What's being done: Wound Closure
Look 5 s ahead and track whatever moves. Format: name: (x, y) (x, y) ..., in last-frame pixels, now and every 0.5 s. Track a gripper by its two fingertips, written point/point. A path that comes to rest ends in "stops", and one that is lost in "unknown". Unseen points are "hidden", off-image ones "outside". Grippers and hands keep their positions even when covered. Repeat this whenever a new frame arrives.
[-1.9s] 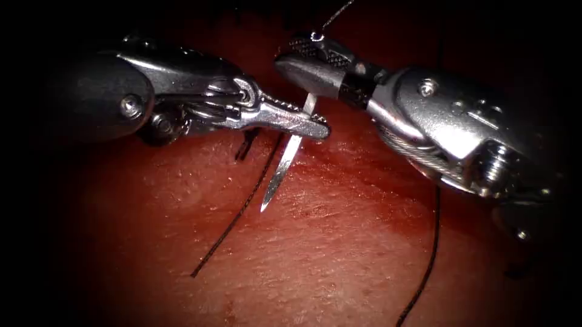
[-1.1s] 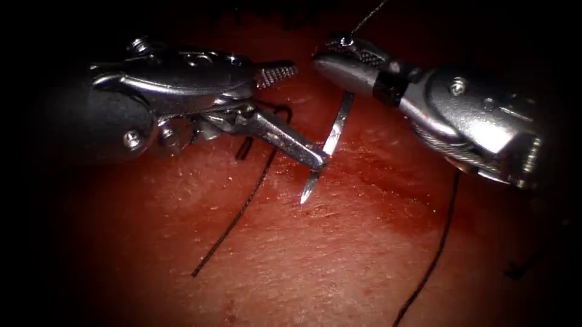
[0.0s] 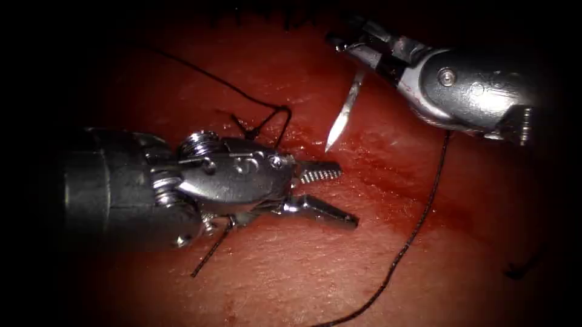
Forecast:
curved suture needle: (346, 94) (333, 86) (326, 81) (338, 81) (350, 82) (353, 83) (350, 84) (343, 93) (334, 107) (311, 144) (306, 176)
black suture thread: (427, 182) (414, 184) (406, 186) (408, 186) (413, 186) (413, 186) (410, 185) (407, 181) (402, 178) (390, 185) (383, 199)
left gripper: (340, 169)/(357, 223) (308, 166)/(327, 218) (290, 176)/(309, 225) (284, 185)/(301, 236) (294, 193)/(312, 245) (299, 197)/(317, 248) (303, 198)/(321, 250) (306, 201)/(325, 255) (298, 200)/(315, 253) (269, 195)/(283, 246) (269, 207)/(281, 258)
right gripper: (349, 20)/(328, 39) (331, 21)/(312, 40) (320, 21)/(303, 39) (331, 23)/(316, 42) (341, 25)/(327, 45) (343, 25)/(330, 45) (340, 26)/(328, 46) (332, 36)/(321, 56) (323, 50)/(314, 71) (303, 90)/(297, 110) (298, 125)/(292, 145)

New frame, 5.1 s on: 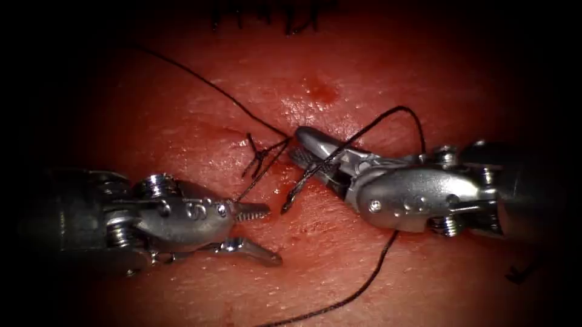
curved suture needle: (305, 183) (315, 177) (323, 175) (320, 184) (323, 184) (331, 175) (339, 166) (335, 168) (314, 184) (298, 190) (298, 190)
black suture thread: (382, 202) (377, 208) (372, 214) (368, 217) (369, 218) (370, 216) (372, 214) (374, 211) (374, 208) (358, 215) (358, 216)
left gripper: (269, 210)/(281, 261) (271, 212)/(284, 263) (272, 214)/(285, 264) (271, 214)/(284, 265) (271, 214)/(283, 264) (272, 215)/(284, 265) (273, 215)/(286, 265) (277, 216)/(290, 266) (283, 218)/(295, 269) (277, 219)/(290, 270) (278, 219)/(291, 270)
right gripper: (296, 132)/(291, 153) (309, 128)/(300, 150) (318, 127)/(306, 151) (315, 135)/(302, 162) (318, 136)/(305, 163) (327, 130)/(313, 155) (335, 124)/(321, 147) (333, 127)/(318, 150) (315, 140)/(301, 167) (298, 147)/(285, 174) (299, 147)/(287, 176)

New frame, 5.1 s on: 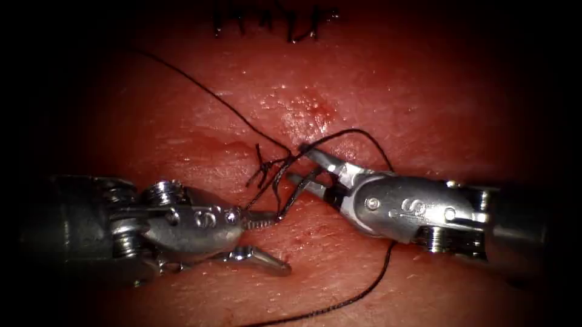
curved suture needle: (299, 190) (304, 185) (322, 172) (339, 158) (338, 154) (334, 153) (329, 153) (338, 138) (345, 130) (341, 143) (336, 160)
black suture thread: (358, 216) (359, 213) (373, 213) (386, 213) (387, 213) (385, 211) (384, 207) (386, 198) (381, 199) (376, 208) (371, 218)
left gripper: (278, 219)/(291, 270) (278, 219)/(291, 270) (296, 224)/(307, 267) (314, 229)/(323, 264) (313, 232)/(322, 265) (310, 231)/(319, 264) (307, 228)/(316, 263) (304, 229)/(313, 263) (307, 215)/(317, 244) (301, 211)/(310, 238) (292, 210)/(300, 236)
right gripper: (300, 146)/(288, 176) (306, 144)/(291, 173) (326, 124)/(307, 168) (347, 104)/(322, 163) (368, 109)/(336, 168) (360, 107)/(333, 156) (344, 102)/(325, 140) (333, 96)/(326, 116) (331, 88)/(325, 108) (328, 102)/(321, 122) (325, 120)/(317, 140)

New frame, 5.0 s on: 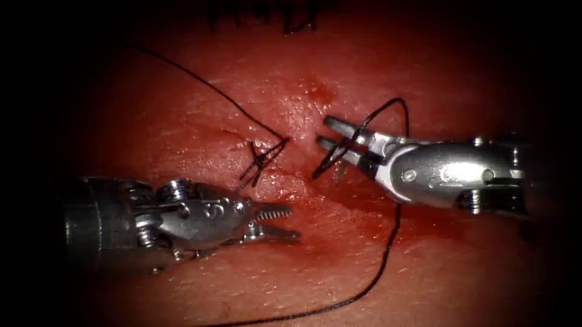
curved suture needle: (336, 160) (332, 164) (315, 175) (313, 178) (312, 178) (312, 179) (313, 182) (315, 186) (315, 189) (314, 192) (314, 194)
black suture thread: (371, 218) (369, 218) (364, 223) (366, 217) (363, 222) (362, 227) (364, 229) (364, 232) (364, 234) stops
right gripper: (325, 120)/(317, 140) (322, 124)/(313, 145) (306, 133)/(296, 160) (308, 135)/(297, 163) (307, 135)/(295, 164) (308, 135)/(295, 165) (309, 140)/(295, 170) (311, 143)/(296, 173) (310, 147)/(295, 177) (308, 150)/(293, 181) (308, 153)/(292, 184)

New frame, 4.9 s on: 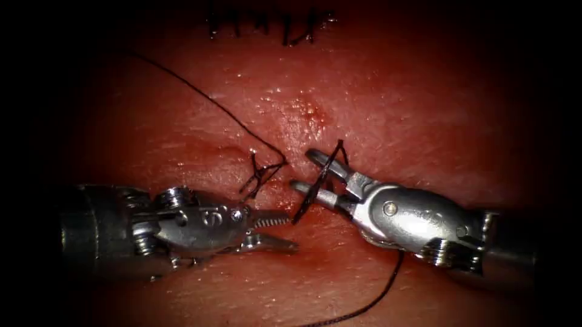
curved suture needle: (314, 194) (314, 195) (314, 208) (320, 209) (327, 178) (326, 170) (323, 164) (321, 163) stops
black suture thread: (364, 238) (366, 236) (360, 248) (359, 263) (375, 252) (381, 246) (382, 223) (378, 217) (374, 215) (369, 214) (367, 215)
left gripper: (290, 218)/(298, 247) (290, 219)/(299, 248) (289, 219)/(298, 248) (290, 214)/(299, 243) (297, 209)/(304, 233) (306, 214)/(308, 223) (304, 215)/(305, 221) (302, 216)/(303, 222) (300, 217)/(301, 224) stops
right gripper: (307, 153)/(292, 183) (308, 154)/(292, 185) (317, 163)/(302, 193) (343, 170)/(327, 211) (366, 166)/(345, 222) (369, 168)/(343, 226) (366, 136)/(338, 197) (352, 125)/(332, 176) (336, 122)/(325, 161) (320, 119)/(318, 145) (318, 122)/(315, 144)

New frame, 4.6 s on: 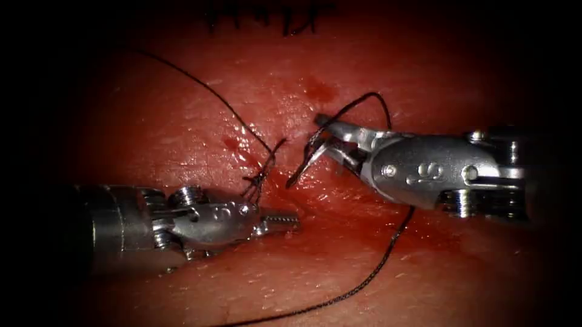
curved suture needle: (315, 163) (317, 165) (319, 167) (321, 170) (320, 173) (304, 199) (295, 217) (323, 213) (344, 195) (358, 173) (363, 166)
black suture thread: (368, 213) (367, 215) (365, 216) (364, 218) (362, 215) (352, 228) (344, 250) (361, 253) (383, 223) (412, 184) (440, 201)
left gripper: (298, 219)/(299, 226) (297, 220)/(298, 227) (296, 221)/(297, 228) (296, 222)/(296, 229) (295, 223)/(296, 231) (292, 227)/(293, 234) (288, 228)/(288, 235) (288, 223)/(289, 230) (286, 223)/(287, 231) (283, 227)/(284, 234) (282, 227)/(284, 235)
right gripper: (316, 118)/(316, 142) (319, 123)/(315, 145) (321, 128)/(313, 148) (324, 133)/(311, 152) (322, 136)/(308, 156) (303, 157)/(286, 183) (276, 189)/(259, 218) (298, 191)/(267, 235) (337, 188)/(300, 243) (397, 185)/(360, 250) (479, 201)/(444, 272)

